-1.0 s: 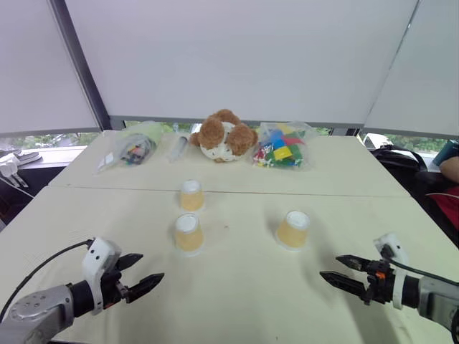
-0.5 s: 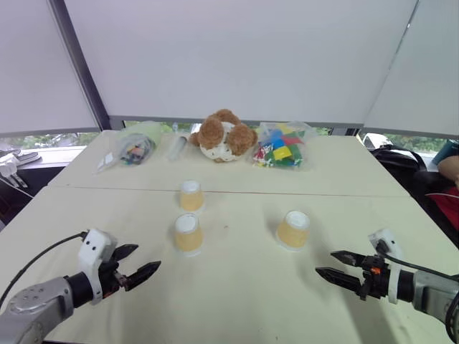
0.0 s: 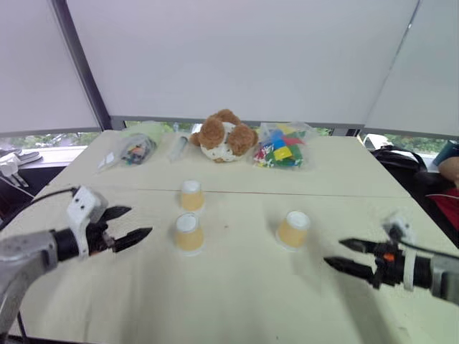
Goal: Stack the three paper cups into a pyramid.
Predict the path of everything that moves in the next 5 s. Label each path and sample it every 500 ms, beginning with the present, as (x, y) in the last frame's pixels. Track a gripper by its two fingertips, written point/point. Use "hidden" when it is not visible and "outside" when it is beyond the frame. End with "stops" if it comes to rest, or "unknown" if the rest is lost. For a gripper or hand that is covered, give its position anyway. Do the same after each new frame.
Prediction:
tan paper cup: (189, 234) (189, 234) (190, 234) (245, 247) (258, 261) stops
tan paper cup: (191, 196) (191, 196) (191, 196) (197, 196) (197, 196) (199, 196) (197, 196) (197, 196) (202, 196) (212, 235) (219, 252)
left gripper: (132, 208)/(153, 228) (184, 208)/(196, 231) (188, 214)/(200, 232) (242, 224)/(255, 247) (256, 235)/(265, 268) (168, 184)/(185, 204) (181, 173)/(199, 189) (191, 180)/(205, 195) (197, 183)/(209, 193) (207, 216)/(218, 234) (214, 232)/(225, 252)
right gripper: (339, 242)/(323, 259) (312, 227)/(298, 250) (309, 231)/(293, 254) (316, 252)/(301, 275) (321, 254)/(304, 277) (323, 241)/(308, 262) (325, 241)/(308, 262) (327, 239)/(309, 261) (328, 241)/(310, 262) (336, 242)/(317, 263) (336, 240)/(319, 261)

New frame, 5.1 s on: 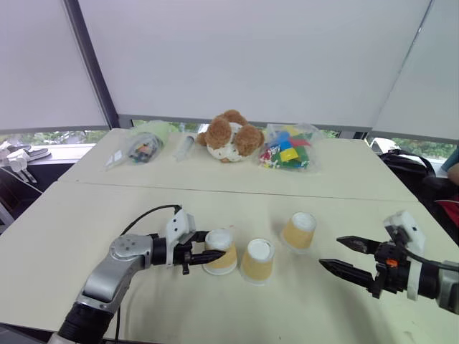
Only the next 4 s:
tan paper cup: (299, 232) (299, 232) (299, 232) (297, 231) (298, 230) (285, 225) (245, 220) (245, 228) (246, 237)
left gripper: (215, 233)/(226, 252) (219, 237)/(229, 257) (217, 231)/(227, 263) (188, 222)/(196, 253) (182, 218)/(191, 250) (183, 220)/(191, 254) (181, 236)/(188, 272) stops
right gripper: (336, 239)/(318, 259) (336, 240)/(318, 261) (335, 239)/(318, 259) (325, 219)/(307, 236) (308, 212)/(290, 228) (295, 206)/(280, 221) (255, 193)/(242, 218) (252, 199)/(241, 226) (249, 205)/(240, 234)

